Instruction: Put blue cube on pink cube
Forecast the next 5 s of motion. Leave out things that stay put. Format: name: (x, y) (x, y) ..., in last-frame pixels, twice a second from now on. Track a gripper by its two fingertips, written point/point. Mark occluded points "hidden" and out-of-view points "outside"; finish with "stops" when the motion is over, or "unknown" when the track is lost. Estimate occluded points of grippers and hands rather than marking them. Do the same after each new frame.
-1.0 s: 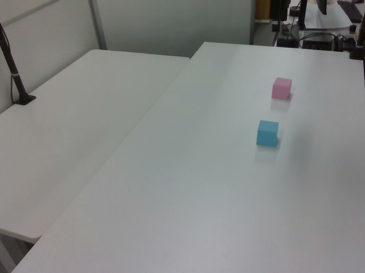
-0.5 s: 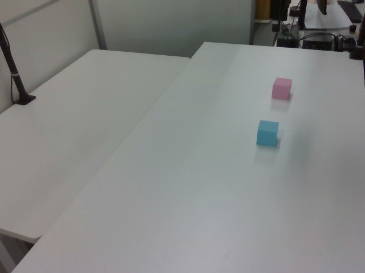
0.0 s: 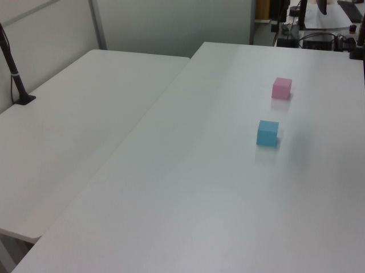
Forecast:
blue cube: (267, 133) (267, 133) (267, 133) (267, 133) (267, 133) (267, 133) (267, 133) (266, 106) (266, 62) (273, 52) (290, 37)
gripper: (282, 23)/(275, 32) (277, 32)/(272, 43) (279, 54)/(276, 66) (273, 98)/(270, 112) (274, 115)/(268, 128) (273, 122)/(268, 136) (270, 130)/(267, 140) (269, 107)/(266, 116) (268, 61)/(265, 70) (277, 50)/(273, 57) (294, 36)/(290, 42)

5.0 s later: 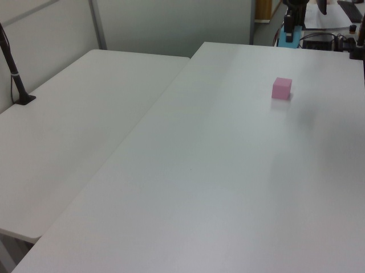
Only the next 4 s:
blue cube: (290, 37) (289, 42) (283, 55) (282, 70) (282, 73) stops
gripper: (293, 36)/(289, 42) (292, 41)/(288, 47) (287, 54)/(283, 61) (286, 69)/(281, 75) (286, 71)/(282, 77) (287, 72)/(282, 78) (288, 70)/(281, 79) (288, 56)/(281, 65) (280, 30)/(272, 40)

